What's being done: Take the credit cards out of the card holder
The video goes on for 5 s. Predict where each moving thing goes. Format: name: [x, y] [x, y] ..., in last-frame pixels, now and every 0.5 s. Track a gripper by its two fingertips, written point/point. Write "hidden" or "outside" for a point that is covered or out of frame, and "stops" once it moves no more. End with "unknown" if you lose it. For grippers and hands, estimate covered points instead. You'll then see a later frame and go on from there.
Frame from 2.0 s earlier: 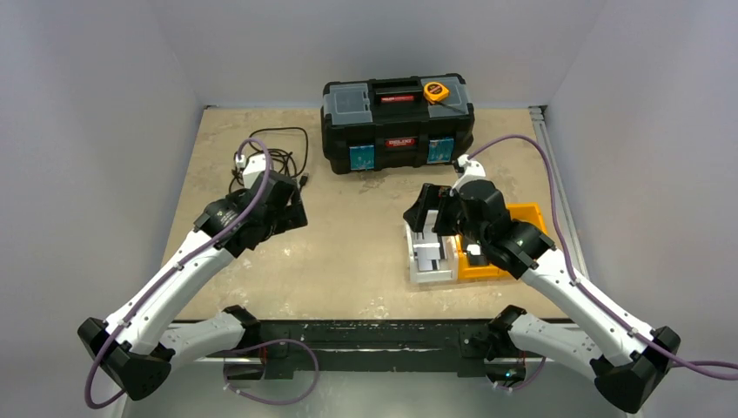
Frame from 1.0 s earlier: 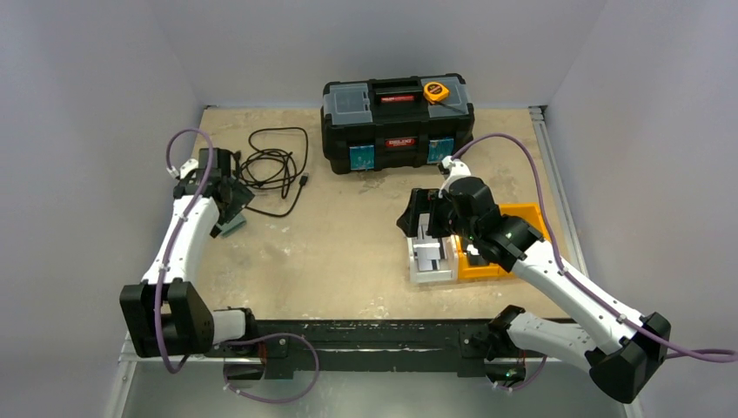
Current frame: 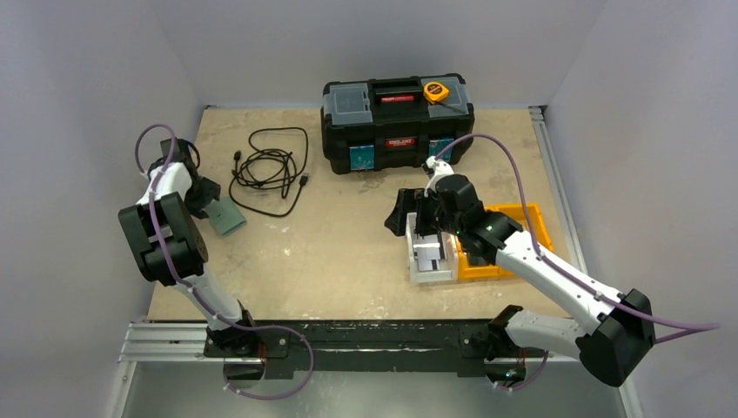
green card holder: [227, 217] [227, 217] [235, 224] [262, 246] [302, 277] [303, 278] [303, 278] [307, 279] [319, 279] [324, 282] [325, 283]
robot's left gripper: [207, 215]/[215, 202] [213, 221]/[218, 213] [221, 218]/[221, 218] [255, 241]/[255, 241] [308, 269]/[308, 269] [299, 260]/[305, 256] [291, 273]/[296, 270] [294, 274]/[303, 269] [311, 270]/[311, 270] [317, 276]/[317, 276] [319, 276]/[319, 276]
robot's right gripper: [386, 222]/[414, 219] [384, 225]/[412, 221] [385, 226]/[412, 222] [386, 233]/[413, 229] [368, 252]/[391, 247] [339, 291]/[363, 285] [338, 282]/[362, 279] [338, 284]/[363, 281] [333, 282]/[357, 279] [336, 273]/[343, 273] [338, 272]/[342, 272]

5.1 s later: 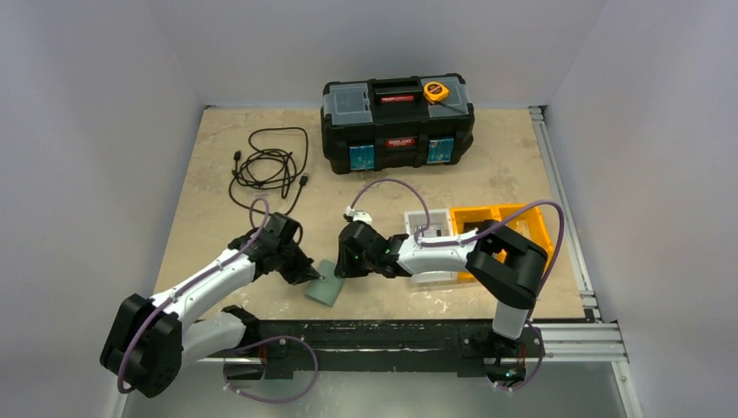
green card holder: [325, 283] [324, 283] [323, 283] [323, 283] [323, 283] [323, 283] [327, 275] [335, 272] [340, 273] [327, 274] [330, 274]
robot's left gripper: [319, 276]/[319, 276] [321, 275]/[321, 275] [315, 274]/[320, 272] [315, 279]/[323, 277] [316, 278]/[322, 278] [320, 276]/[320, 276] [317, 268]/[317, 268] [329, 264]/[329, 263] [329, 257]/[329, 257] [290, 284]/[290, 284] [297, 285]/[297, 284]
robot's right gripper: [338, 272]/[342, 271] [336, 270]/[340, 270] [335, 270]/[339, 269] [335, 270]/[339, 269] [336, 271]/[339, 270] [337, 269]/[340, 269] [341, 264]/[344, 264] [349, 259]/[365, 256] [363, 258]/[382, 254] [362, 267]/[376, 264] [355, 266]/[366, 264]

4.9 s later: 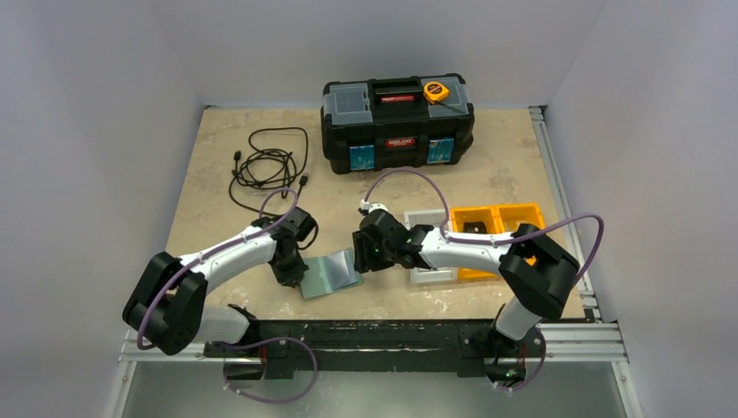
robot's left gripper: [297, 284]/[297, 284] [301, 279]/[301, 279] [292, 272]/[302, 269] [295, 267]/[305, 263] [325, 257]/[335, 255] [340, 266]/[352, 266] [344, 268]/[354, 268] [349, 268]/[349, 268] [344, 268]/[344, 268] [341, 269]/[341, 269] [322, 269]/[329, 268]
robot's right gripper: [356, 267]/[367, 264] [340, 267]/[350, 264] [322, 269]/[331, 267] [316, 272]/[329, 270] [359, 246]/[374, 247] [379, 250]/[393, 251] [376, 252]/[390, 252] [370, 268]/[382, 268] [357, 268]/[367, 267] [346, 265]/[354, 265] [337, 270]/[345, 269]

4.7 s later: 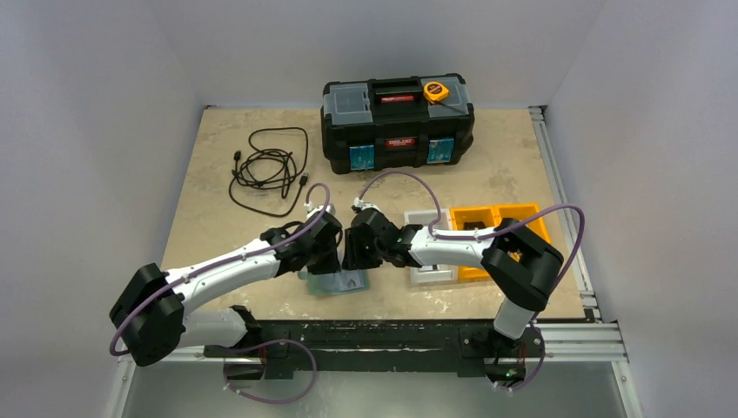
robot's left gripper: [338, 268]/[339, 268] [309, 269]/[316, 268] [306, 271]/[312, 270] [327, 264]/[333, 263] [335, 271]/[338, 269] [337, 273]/[339, 272] [340, 272]/[342, 271] [338, 273]/[342, 270] [336, 274]/[337, 273] stops
robot's right gripper: [343, 266]/[351, 266] [326, 272]/[334, 271] [315, 278]/[322, 277] [338, 262]/[346, 262] [353, 268]/[358, 267] stops

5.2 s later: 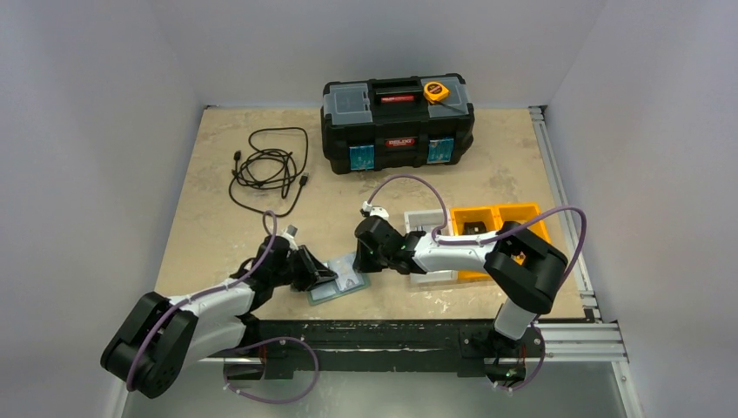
silver credit card: [345, 274] [345, 274] [341, 275] [332, 278] [328, 277] [330, 262] [338, 236] [346, 229] [362, 232] [401, 233] [425, 236]
robot's left gripper: [333, 277]/[335, 276] [335, 277]/[335, 277] [336, 276]/[336, 276] [327, 280]/[327, 280] [320, 280]/[320, 280] [323, 262]/[323, 262] [330, 236]/[330, 236] [337, 230]/[337, 230] [327, 247]/[338, 235] [316, 255]/[334, 244] [314, 259]/[333, 248]
robot's right gripper: [357, 266]/[357, 266] [357, 266]/[357, 266] [358, 265]/[358, 265] [363, 264]/[363, 264] [368, 266]/[371, 265] [343, 249]/[363, 246] [347, 232]/[358, 235] [347, 233]/[348, 233] [358, 237]/[358, 237] [411, 234]/[411, 234] [446, 240]/[446, 240]

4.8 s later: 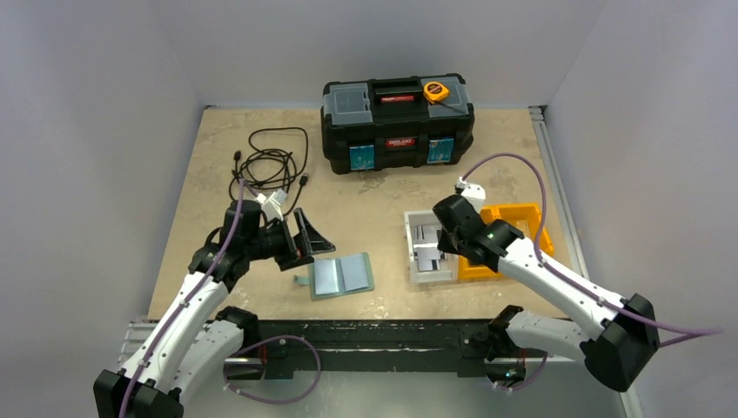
silver credit card: [426, 236] [425, 237] [427, 248] [429, 251] [429, 251] [429, 251] [429, 251] hidden hidden hidden hidden
robot's left gripper: [314, 258]/[333, 247] [313, 259]/[332, 248] [312, 260]/[331, 249] [323, 271]/[346, 268] [346, 269]/[362, 272] [351, 274]/[361, 275] [354, 274]/[354, 274] [350, 272]/[350, 272] [350, 276]/[350, 276] [321, 274]/[333, 273] [309, 278]/[321, 276]
robot's right gripper: [444, 240]/[444, 240] [445, 239]/[445, 239] [432, 234]/[443, 235] [415, 225]/[428, 226] [413, 228]/[425, 229] [411, 229]/[423, 230] [397, 237]/[408, 237] [374, 257]/[379, 257] [363, 270]/[365, 270] [350, 275]/[352, 274] [332, 282]/[334, 282]

